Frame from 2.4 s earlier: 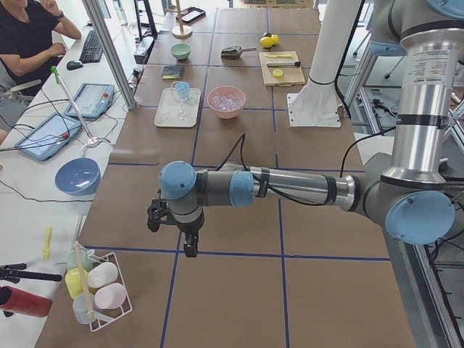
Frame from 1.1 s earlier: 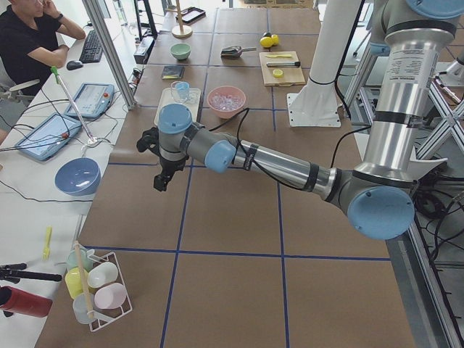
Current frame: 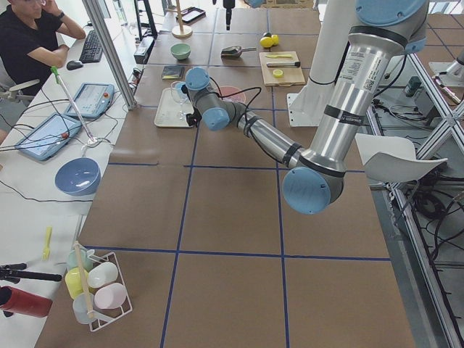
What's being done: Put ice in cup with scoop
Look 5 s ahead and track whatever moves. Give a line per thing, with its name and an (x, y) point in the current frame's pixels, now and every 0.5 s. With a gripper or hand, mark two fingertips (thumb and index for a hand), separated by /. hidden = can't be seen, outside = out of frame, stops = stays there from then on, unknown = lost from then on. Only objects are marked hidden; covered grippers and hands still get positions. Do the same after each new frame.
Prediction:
metal scoop: (235, 51) (235, 51) (235, 51) (235, 51) (235, 51) (234, 51) (234, 50) (233, 49) (228, 44) (222, 37) (216, 31)
hand on the right: (42, 7)/(42, 1) (52, 9)/(53, 6) (62, 12)/(65, 10) (64, 11)/(66, 9) (53, 4)/(53, 2) (48, 3)/(47, 0) (45, 4)/(44, 0) stops
robot's left gripper: (197, 125)/(214, 117) (200, 120)/(219, 115) (204, 125)/(223, 122) (205, 128)/(224, 125) (205, 129)/(224, 126) (206, 129)/(224, 126) (206, 128)/(224, 125) (206, 127)/(224, 124) (206, 126)/(224, 123) stops
robot's right gripper: (228, 30)/(229, 24) (241, 38)/(243, 32) (247, 48)/(248, 41) (247, 52)/(248, 45) (248, 53)/(249, 49) (249, 54)/(249, 51) (249, 54)/(250, 52) (248, 53)/(248, 52) (240, 43)/(240, 42) (236, 40)/(236, 38) (232, 33)/(230, 31)

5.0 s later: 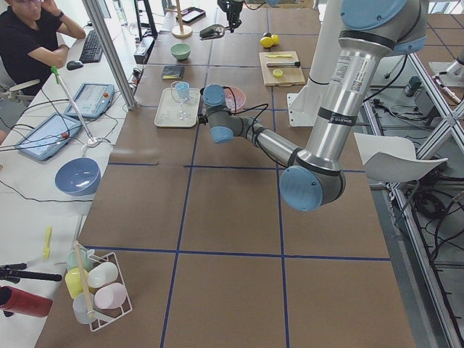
metal scoop: (215, 31) (216, 36) (217, 41) (218, 46) (219, 50) (221, 55) (223, 60) (225, 67) (228, 74) (228, 80) (229, 84)
robot's left gripper: (206, 123)/(224, 120) (212, 125)/(229, 123) (218, 122)/(235, 122) (218, 123)/(235, 123) (218, 121)/(235, 121) (222, 121)/(239, 120) stops
robot's right gripper: (232, 33)/(230, 31) (231, 29)/(228, 27) (229, 31)/(226, 29) (229, 33)/(226, 32) (230, 36)/(227, 35) (230, 39)/(227, 38) (230, 42)/(226, 41) (231, 50)/(227, 50) (232, 53)/(228, 52) (232, 57)/(228, 56) (232, 61)/(228, 61)

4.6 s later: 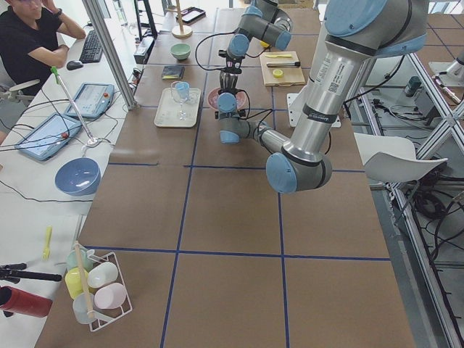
robot's right gripper: (232, 57)/(228, 57) (232, 62)/(228, 62) (231, 67)/(227, 67) (230, 69)/(227, 69) (230, 72)/(226, 71) (231, 73)/(227, 73) (231, 77)/(227, 76) (231, 79)/(228, 79) stops

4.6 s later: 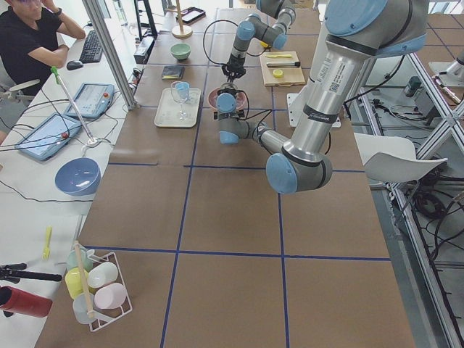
metal scoop: (229, 88) (228, 85) (227, 82) (220, 69) (214, 56) (208, 49) (202, 45) (200, 44) (198, 50) (195, 58) (194, 64)
robot's left gripper: (221, 118)/(238, 117) (220, 118)/(237, 117) (220, 119)/(237, 118) (218, 119)/(234, 118) (211, 120)/(228, 118) (195, 134)/(213, 131) (178, 150)/(197, 142) (172, 160)/(190, 148) (171, 171)/(188, 157) stops
robot's right gripper: (231, 82)/(228, 81) (231, 83)/(228, 82) (230, 78)/(226, 77) (224, 66)/(221, 65) (220, 55)/(216, 54) (217, 49)/(214, 48) (216, 46)/(213, 45) (218, 43)/(216, 41) (213, 50)/(211, 48) (210, 56)/(209, 54) (212, 60)/(211, 58)

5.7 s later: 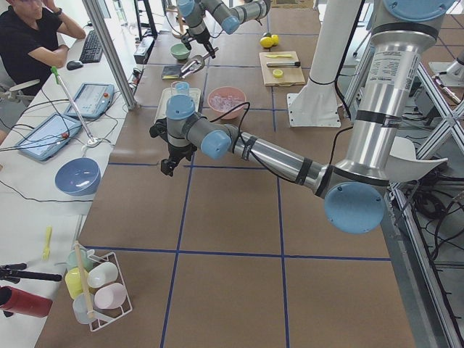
metal scoop: (194, 65) (195, 65) (195, 65) (195, 65) (196, 58) (197, 49) (199, 40) (208, 34) (218, 28) (227, 37) (231, 44)
robot's right gripper: (214, 57)/(213, 55) (213, 57)/(212, 55) (215, 56)/(213, 53) (215, 56)/(214, 54) (215, 58)/(213, 56) (216, 55)/(215, 53) (218, 35)/(216, 33) (223, 20)/(222, 17) (235, 29)/(235, 27) (244, 41)/(244, 39) (250, 49)/(250, 47)

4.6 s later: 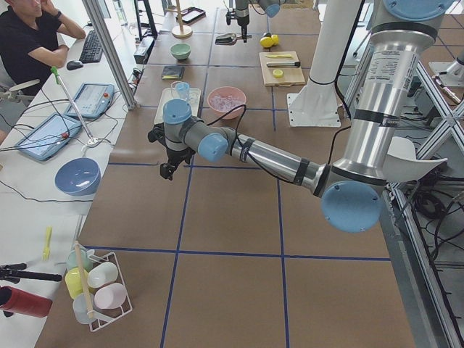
metal scoop: (229, 39) (232, 45) (234, 51) stops
robot's left gripper: (170, 179)/(187, 164) (170, 180)/(186, 166) (169, 182)/(186, 167) (168, 182)/(185, 167) (168, 182)/(184, 168) (169, 189)/(185, 174) (168, 209)/(183, 191) (177, 242)/(189, 219) (188, 248)/(195, 223) (193, 257)/(200, 231) (193, 257)/(199, 231)
robot's right gripper: (245, 43)/(245, 41) (250, 50)/(250, 48) (249, 54)/(249, 52) (249, 56)/(249, 52) (243, 50)/(243, 41) (229, 27)/(229, 20) (230, 13)/(228, 6) (234, 7)/(231, 1) (235, 7)/(233, 1) stops

